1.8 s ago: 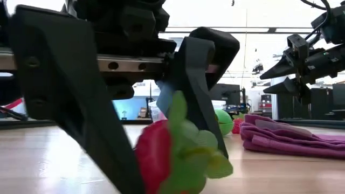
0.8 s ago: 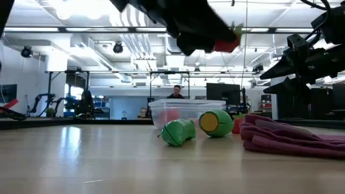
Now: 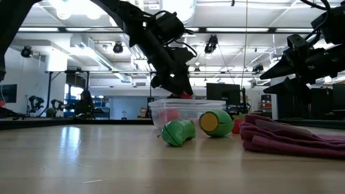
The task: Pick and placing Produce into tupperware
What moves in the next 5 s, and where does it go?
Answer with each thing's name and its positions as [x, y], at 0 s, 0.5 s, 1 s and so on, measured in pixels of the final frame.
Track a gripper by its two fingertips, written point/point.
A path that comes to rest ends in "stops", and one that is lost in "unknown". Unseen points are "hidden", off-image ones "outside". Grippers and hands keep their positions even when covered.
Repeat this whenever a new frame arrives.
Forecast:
red toy strawberry with large leaves: [185, 95] [188, 123] [188, 123] hidden hidden hidden hidden hidden hidden hidden [188, 123]
small pink toy fruit: hidden hidden hidden hidden hidden [62, 27] [93, 40] [124, 54] [53, 24] [130, 50] [201, 73]
left gripper: [185, 98]/[192, 95] [190, 79]/[203, 72] [182, 102]/[198, 101] outside outside outside outside outside outside outside [199, 76]/[206, 74]

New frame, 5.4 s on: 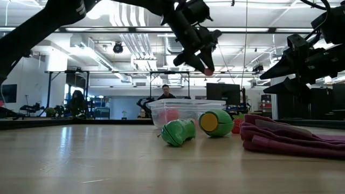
small pink toy fruit: [209, 72] [190, 91] [174, 109] hidden hidden hidden hidden hidden hidden hidden hidden
left gripper: [207, 74]/[213, 71] [189, 94]/[196, 92] [171, 110]/[181, 108] [172, 110]/[187, 108] [186, 100]/[200, 98] [203, 83]/[217, 78] [220, 53]/[231, 39] [211, 70]/[216, 52] [236, 91]/[239, 82] [246, 104]/[252, 101] [241, 114]/[248, 112]

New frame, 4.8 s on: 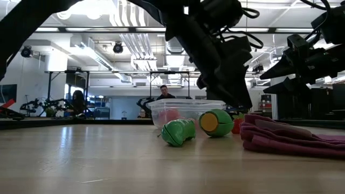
red toy strawberry: [238, 124] [238, 124] [238, 125] [238, 125] [238, 126] [238, 125] [238, 125] [239, 121] [235, 99] [197, 81] hidden
toy corn in green husk: [216, 123] [210, 123] [206, 123] [203, 123] [199, 123] stops
left gripper: [243, 109]/[251, 108] [239, 122]/[243, 119] [236, 129]/[239, 126] [237, 129]/[241, 126] [238, 129]/[242, 126] [238, 129]/[241, 126] [238, 130]/[241, 127] [239, 126]/[242, 123] [234, 103]/[237, 100] [191, 89]/[195, 87] [176, 106]/[182, 103]

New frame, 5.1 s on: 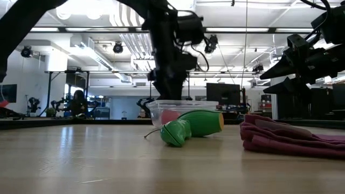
green toy pea pod: [176, 133] [176, 133] [176, 133] [170, 131] stops
left gripper: [172, 109]/[180, 107] [161, 81]/[162, 76] [167, 116]/[175, 112] [169, 128]/[178, 123] [169, 135]/[177, 130] [174, 113]/[180, 109] [178, 86]/[185, 83] [161, 95]/[177, 91] [135, 91]/[171, 85] [155, 117]/[184, 109] [149, 140]/[175, 132]

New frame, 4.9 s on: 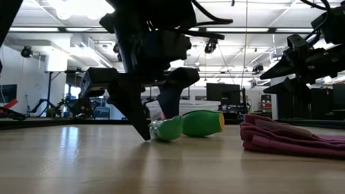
green toy pea pod: [167, 129] [170, 128] [187, 61] [191, 100] hidden hidden hidden hidden hidden [195, 116] [195, 116]
toy corn in green husk: [200, 123] [200, 123] [200, 123] [200, 123] [200, 123] [200, 123] [199, 123] [198, 121] [202, 107] [206, 80] [195, 81]
left gripper: [148, 140]/[176, 132] [154, 138]/[172, 133] [181, 68]/[189, 63] [182, 91]/[185, 86] [183, 75]/[194, 74] [198, 103]/[211, 98] [199, 128]/[210, 121] [197, 129]/[207, 122] [204, 114]/[210, 107] [209, 84]/[211, 79] [199, 84]/[200, 80]

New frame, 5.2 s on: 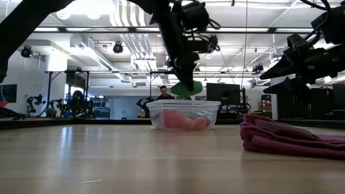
toy corn in green husk: [187, 88] [188, 105] [188, 111] stops
left gripper: [191, 92]/[192, 88] [190, 96]/[191, 92] [203, 62]/[199, 58] [217, 26]/[208, 22] outside outside outside [93, 8]/[73, 1] [91, 21]/[72, 7] [88, 42]/[70, 16] [86, 54]/[69, 22]

